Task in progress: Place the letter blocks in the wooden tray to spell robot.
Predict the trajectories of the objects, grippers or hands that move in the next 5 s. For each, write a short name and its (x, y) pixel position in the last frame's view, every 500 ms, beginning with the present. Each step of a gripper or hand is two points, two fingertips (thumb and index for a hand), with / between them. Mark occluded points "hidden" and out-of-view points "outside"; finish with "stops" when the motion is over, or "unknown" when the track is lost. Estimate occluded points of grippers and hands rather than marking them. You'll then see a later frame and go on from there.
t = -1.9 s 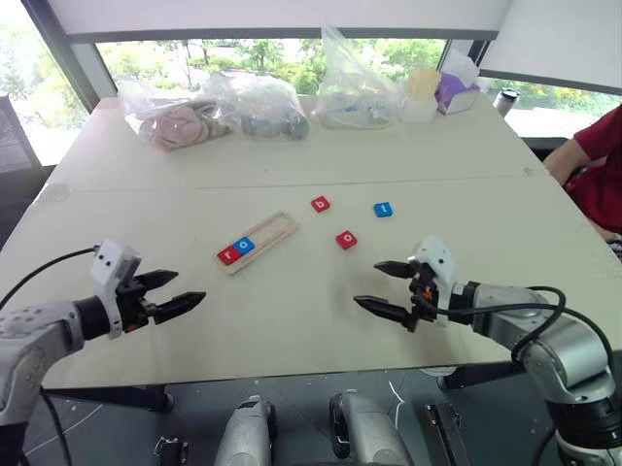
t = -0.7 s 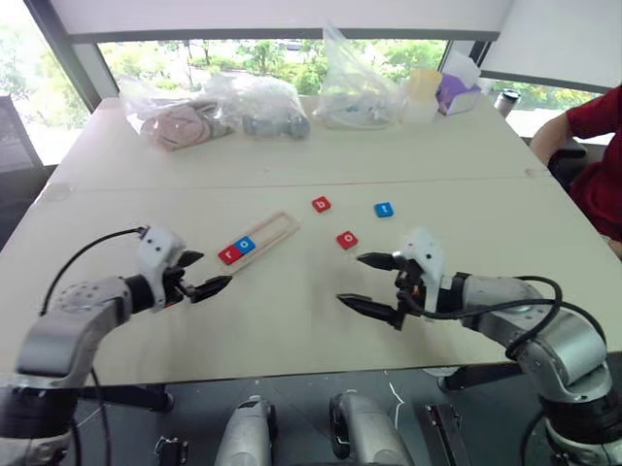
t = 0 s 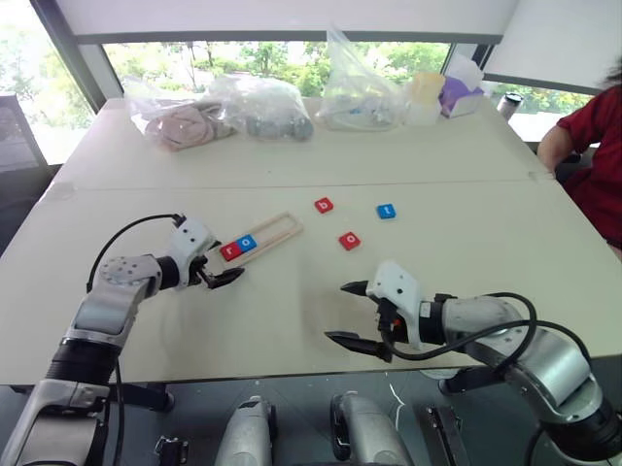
wooden tray: (259, 242) (268, 248) (286, 274) (294, 267) (284, 265) stops
red letter r block: (230, 251) (240, 260) (257, 274) (266, 264) (255, 263) stops
blue letter o block: (246, 243) (256, 251) (275, 271) (285, 263) (273, 260) stops
red letter b block: (324, 205) (324, 205) (324, 205) (329, 205) (314, 203) (313, 204) (307, 208) (329, 188) (379, 245) (395, 266) (397, 267)
left gripper: (222, 243)/(245, 270) (231, 251)/(249, 278) (250, 263)/(253, 297) (261, 250)/(258, 285) (234, 250)/(229, 288) (194, 194)/(210, 221) (180, 193)/(206, 216) (201, 203)/(225, 227) (250, 223)/(269, 252) (260, 228)/(277, 259) (267, 239)/(280, 276)
right gripper: (340, 288)/(325, 333) (342, 284)/(325, 328) (358, 279)/(340, 319) (361, 281)/(342, 320) (358, 237)/(333, 269) (322, 188)/(302, 213) (305, 193)/(296, 208) (332, 180)/(322, 193) (380, 236)/(370, 251) (398, 250)/(373, 265) (402, 247)/(382, 272)

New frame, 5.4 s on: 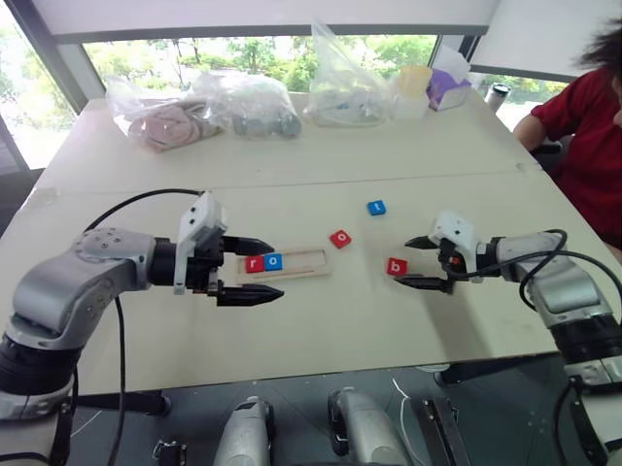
red letter b block: (397, 267) (397, 266) (334, 254) (285, 255) (294, 249) (296, 258) (291, 258) (291, 263) (291, 267) (289, 271) (290, 273)
left gripper: (275, 249)/(285, 293) (265, 249)/(277, 290) (222, 246)/(237, 284) (204, 247)/(221, 282) (207, 250)/(225, 284) (206, 247)/(225, 281) (206, 243)/(226, 276) (209, 241)/(229, 275) (213, 240)/(232, 273) (215, 241)/(234, 274) (223, 232)/(244, 265)
right gripper: (404, 245)/(394, 279) (397, 255)/(391, 278) (335, 244)/(331, 264) (285, 244)/(282, 265) (292, 239)/(291, 258) (294, 247)/(294, 267) (288, 248)/(289, 268) (295, 236)/(294, 263) (303, 225)/(298, 258) (300, 225)/(297, 261) (337, 189)/(319, 220)
human hand: outside outside outside outside (560, 167)/(557, 180) (619, 139)/(620, 152) (619, 136)/(620, 149) (619, 135)/(620, 150) (619, 134)/(620, 150) (567, 156)/(564, 167) outside

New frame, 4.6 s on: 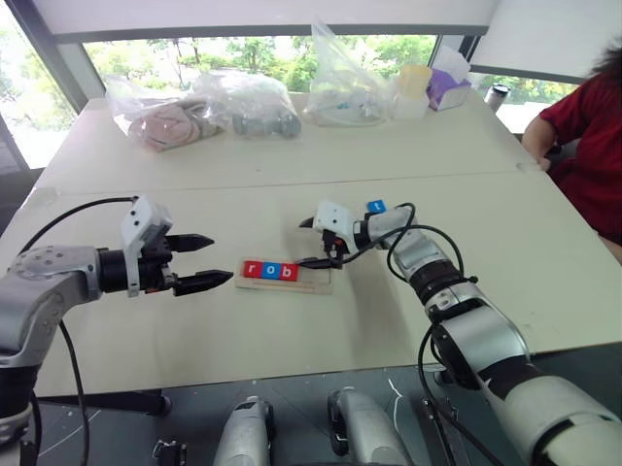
red letter o block: hidden (343, 239) (339, 238) (368, 229) (386, 264) (393, 278) (382, 272) (359, 260) (316, 253) (313, 270) (310, 275)
left gripper: (215, 241)/(234, 274) (225, 230)/(246, 263) (235, 217)/(256, 249) (236, 227)/(255, 261) (247, 230)/(261, 265) (245, 232)/(257, 268) (243, 240)/(252, 279) (237, 248)/(247, 287) (226, 249)/(237, 288) (235, 254)/(245, 296) (236, 255)/(247, 296)
right gripper: (298, 226)/(295, 263) (347, 180)/(325, 210) (347, 231)/(325, 244) (371, 221)/(359, 234) (388, 256)/(375, 268) (400, 242)/(370, 265) (387, 239)/(367, 270) (362, 240)/(351, 266) (318, 244)/(315, 264) (317, 259)/(313, 279) (314, 253)/(308, 286)

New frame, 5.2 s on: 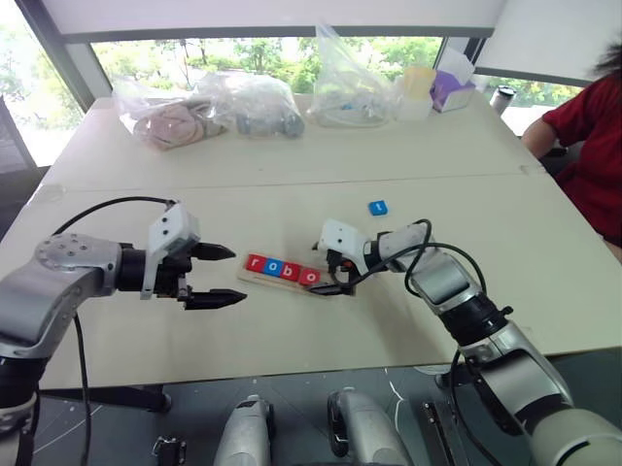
blue letter t block: (378, 208) (380, 208) (383, 208) (387, 209) (392, 210) (390, 259) (384, 277) (384, 277) (384, 277) (372, 273) (349, 261)
left gripper: (236, 254)/(248, 295) (237, 253)/(249, 293) (242, 244)/(256, 282) (249, 232)/(266, 270) (257, 221)/(275, 257) (273, 244)/(285, 285) (275, 257)/(283, 301) (264, 261)/(273, 305) (259, 267)/(270, 310) (255, 267)/(268, 309) (253, 261)/(266, 302)
right gripper: (312, 249)/(305, 288) (311, 236)/(306, 279) (340, 222)/(335, 256) (366, 211)/(359, 236) (392, 200)/(384, 216) (394, 246)/(371, 258) (401, 253)/(377, 276) (405, 249)/(406, 290) (386, 262)/(399, 294) (373, 262)/(380, 281) (354, 251)/(353, 272)

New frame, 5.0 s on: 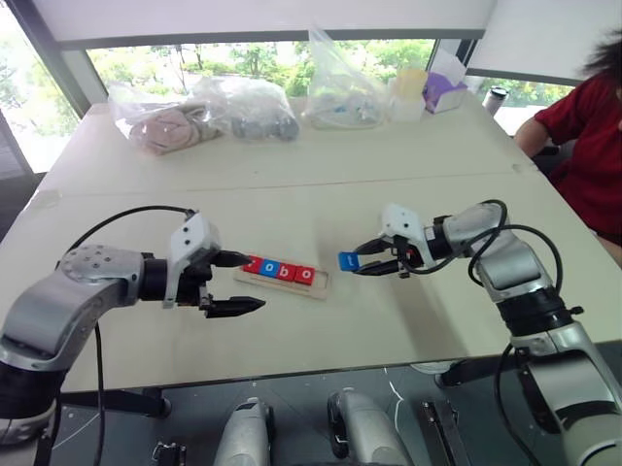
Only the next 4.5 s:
red letter r block: (252, 264) (250, 265) (248, 268) (246, 273) (250, 266) (255, 258) (258, 253) stops
blue letter t block: (349, 261) (344, 256) (333, 268) (325, 276) (322, 279) (319, 282) stops
right gripper: (354, 251)/(353, 272) (350, 248)/(347, 268) (340, 259)/(336, 278) (332, 266)/(328, 285) (328, 262)/(322, 288) (323, 257)/(316, 291) (319, 231)/(308, 269) (331, 228)/(317, 266) (332, 234)/(319, 275) (339, 227)/(324, 264)

